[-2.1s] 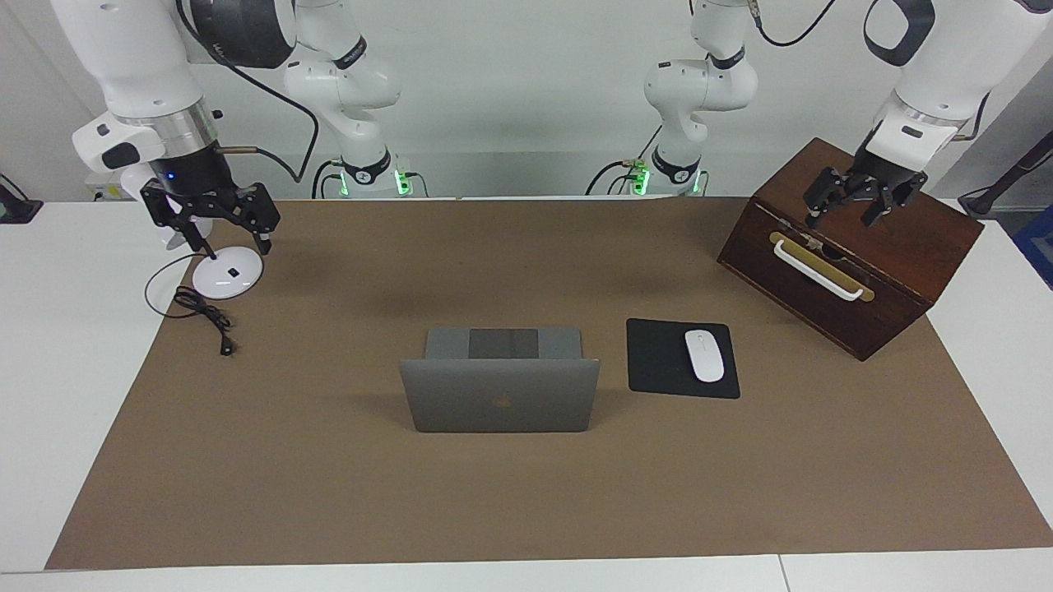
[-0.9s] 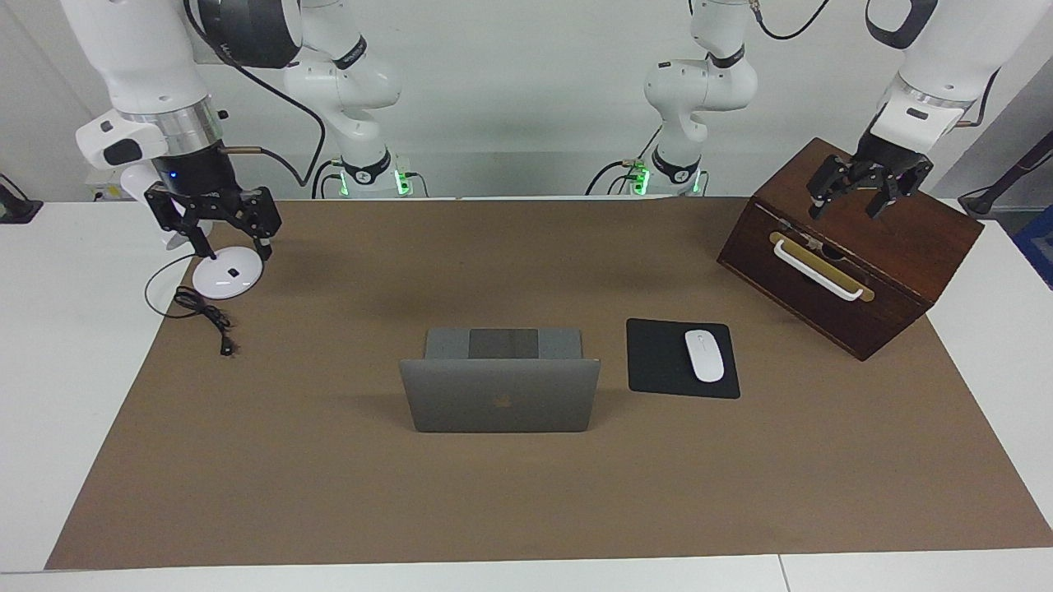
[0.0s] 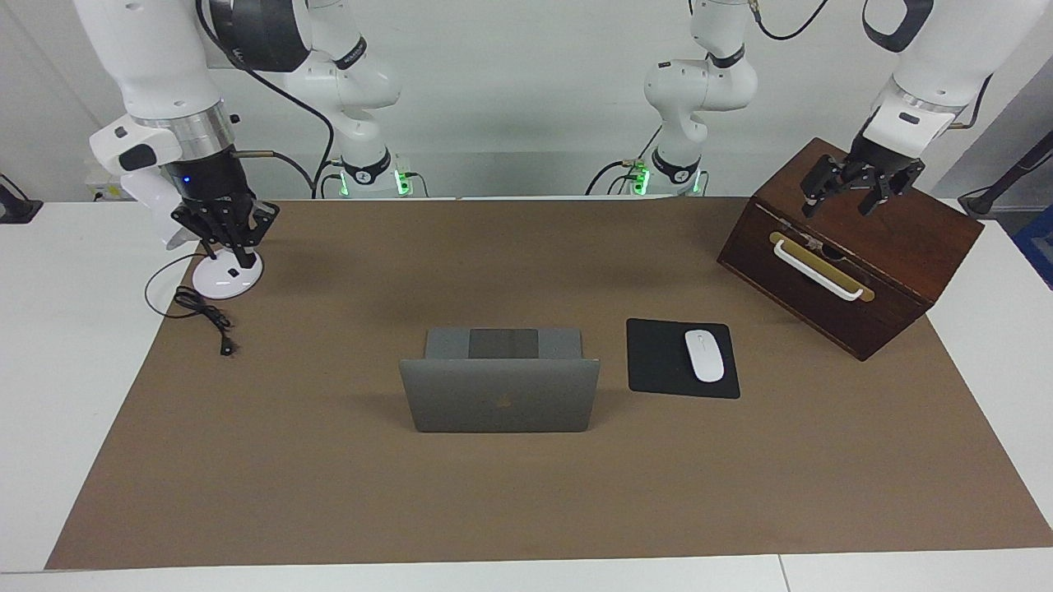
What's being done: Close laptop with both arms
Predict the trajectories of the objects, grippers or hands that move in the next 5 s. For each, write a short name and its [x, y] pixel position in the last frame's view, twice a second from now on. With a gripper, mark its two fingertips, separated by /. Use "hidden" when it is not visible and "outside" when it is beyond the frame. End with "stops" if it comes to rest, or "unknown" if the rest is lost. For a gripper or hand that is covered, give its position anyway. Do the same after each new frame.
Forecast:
robot's left gripper: [811, 212]/[863, 210] [813, 216]/[849, 214] [830, 218]/[830, 218] [816, 230]/[817, 230] [765, 245]/[765, 245] [690, 258]/[690, 258] [633, 281]/[633, 281] [594, 307]/[595, 307] [578, 326]/[579, 326] [573, 337]/[573, 337] [568, 336]/[568, 336]
robot's right gripper: [248, 264]/[249, 264] [290, 260]/[291, 260] [333, 274]/[334, 274] [346, 290]/[347, 290] [356, 299]/[357, 299] [388, 315]/[388, 316] [416, 333]/[417, 333] [430, 348]/[430, 348] [427, 364]/[427, 364] [434, 366]/[435, 367] [439, 376]/[440, 377]

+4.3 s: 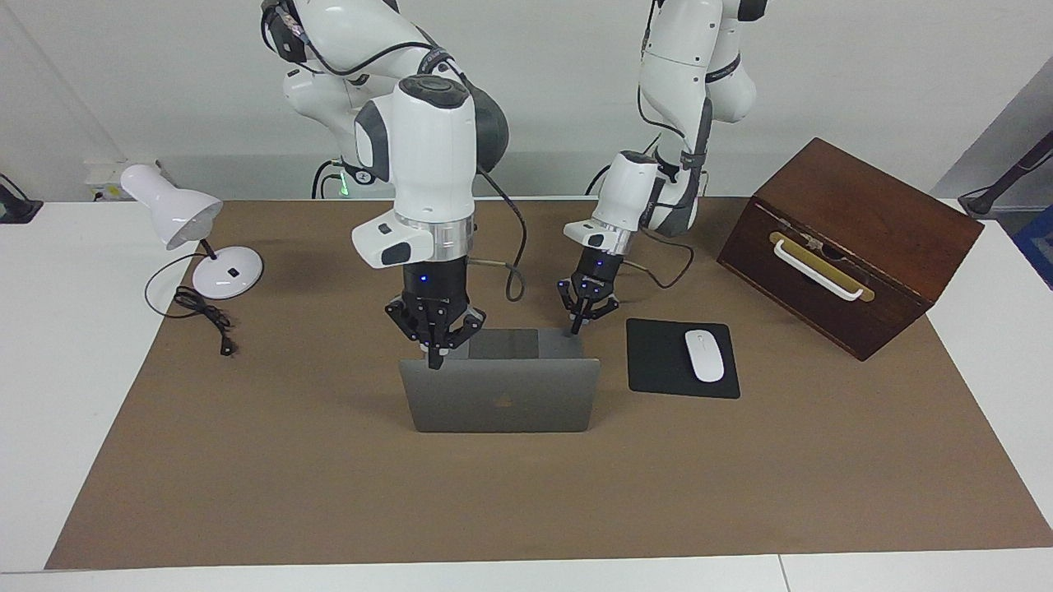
robot's right gripper: [434, 365]/[435, 365] [439, 373]/[439, 373] [450, 379]/[450, 379] [469, 393]/[469, 393] [473, 396]/[474, 396] [483, 408]/[483, 408] [491, 421]/[492, 421] [498, 415]/[499, 415] [504, 396]/[505, 396] [493, 382]/[494, 382] [496, 371]/[496, 371]

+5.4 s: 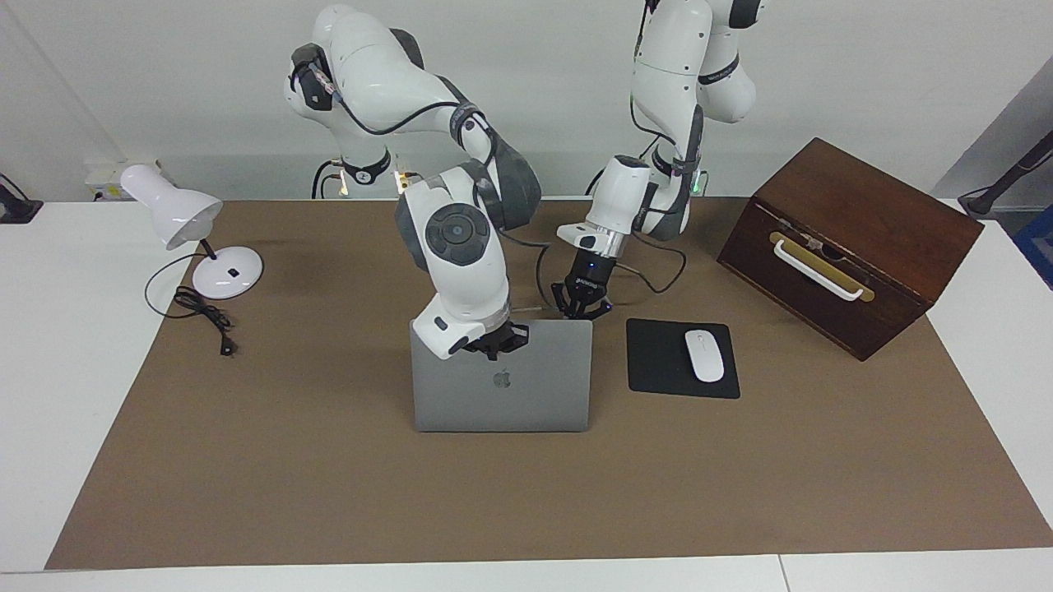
robot's right gripper: [492, 356]/[493, 356] [490, 354]/[490, 354] [491, 354]/[491, 354] [491, 353]/[491, 353] [494, 351]/[494, 351] [494, 352]/[495, 352] [494, 352]/[495, 352] [494, 353]/[495, 353] [497, 351]/[497, 351] [479, 333]/[480, 333] [411, 316]/[412, 316]

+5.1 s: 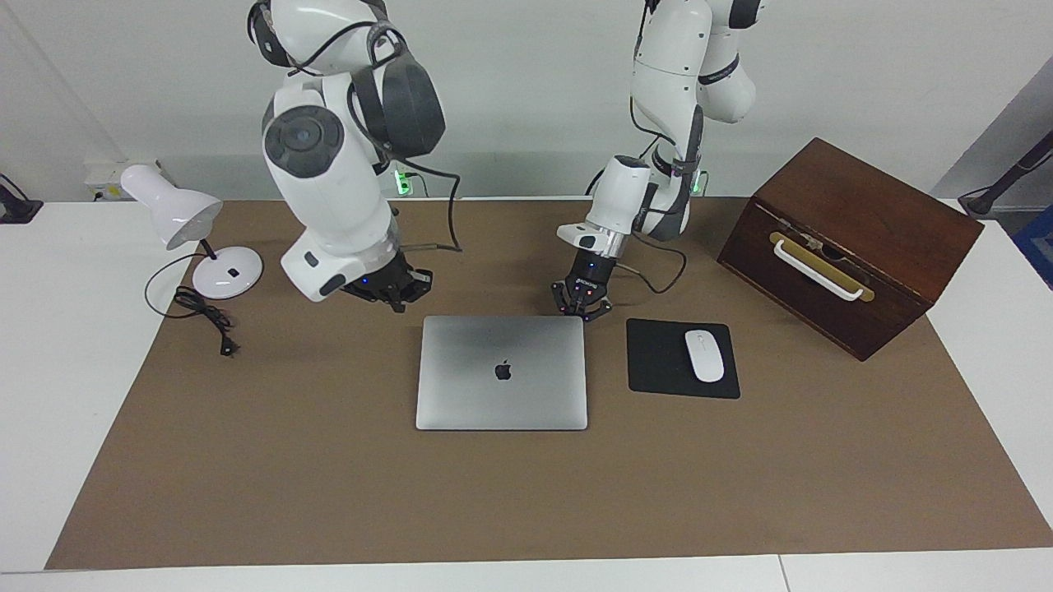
robot's left gripper: [568, 336]/[568, 337] [574, 340]/[574, 340] [589, 341]/[589, 341] [592, 325]/[592, 326] [635, 307]/[636, 308] [720, 297]/[720, 297] [784, 276]/[789, 276] [791, 252]/[837, 253] [806, 234]/[858, 234] [811, 217]/[865, 217] [816, 211]/[872, 211]
robot's right gripper: [399, 307]/[400, 307] [306, 269]/[331, 267] [184, 233]/[259, 224] [188, 255]/[255, 251] [198, 262]/[261, 261] [198, 251]/[261, 251] [202, 249]/[265, 248] [191, 247]/[254, 248] stops

